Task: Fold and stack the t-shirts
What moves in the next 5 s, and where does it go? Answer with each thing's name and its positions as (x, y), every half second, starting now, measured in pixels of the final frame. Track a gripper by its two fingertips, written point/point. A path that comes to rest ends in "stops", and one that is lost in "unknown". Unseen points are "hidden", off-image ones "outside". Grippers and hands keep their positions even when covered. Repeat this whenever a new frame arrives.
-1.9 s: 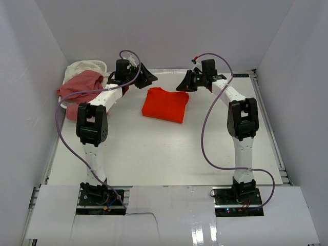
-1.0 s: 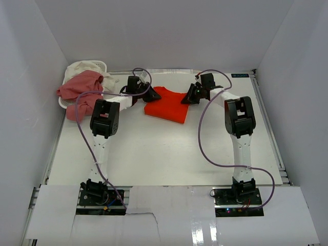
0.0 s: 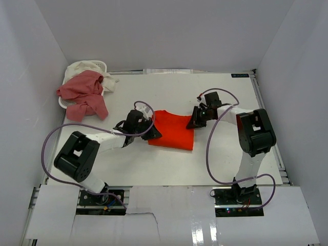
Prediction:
robot's left gripper: (161, 135)/(161, 135) (156, 139)/(157, 139) (155, 116)/(157, 115) (153, 121)/(155, 121) (154, 120)/(155, 119) (154, 121)/(155, 121) (154, 114)/(155, 113) (150, 122)/(153, 121) (159, 143)/(164, 141) (161, 146)/(165, 144) (162, 147)/(166, 145)
robot's right gripper: (187, 127)/(187, 127) (186, 125)/(186, 125) (170, 136)/(170, 136) (155, 141)/(155, 141) (150, 144)/(150, 144) (152, 149)/(152, 149) (152, 142)/(153, 142) (168, 150)/(169, 151) (172, 151)/(173, 152) stops

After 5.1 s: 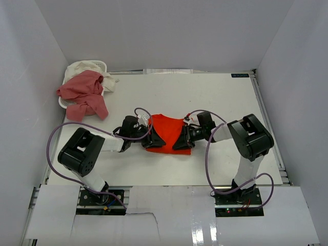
folded red t-shirt: (170, 135) (169, 134) (169, 134) (170, 133) (177, 125) (177, 125) (177, 125) (177, 125) (193, 114) (215, 98) (234, 89)
robot's left gripper: (162, 146)/(166, 144) (139, 112)/(144, 109) (121, 118)/(127, 113) (120, 123)/(126, 118) (121, 123)/(127, 119) (122, 124)/(128, 119) (122, 124)/(129, 120) (123, 125)/(129, 121) (123, 126)/(129, 122) (124, 127)/(130, 123) (127, 131)/(133, 126)
robot's right gripper: (172, 147)/(174, 148) (170, 131)/(170, 131) (167, 143)/(167, 143) (170, 141)/(170, 141) (177, 132)/(181, 131) (170, 125)/(176, 124) (170, 127)/(185, 123) (170, 132)/(184, 128) (184, 122)/(198, 120) (207, 104)/(221, 103) (233, 94)/(246, 91)

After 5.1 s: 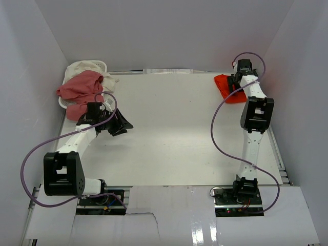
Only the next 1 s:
robot's left gripper: (127, 131)/(133, 126) (125, 127)/(131, 123) (120, 124)/(127, 120)
robot's right gripper: (234, 94)/(248, 91) (224, 78)/(240, 74) (206, 103)/(222, 101)

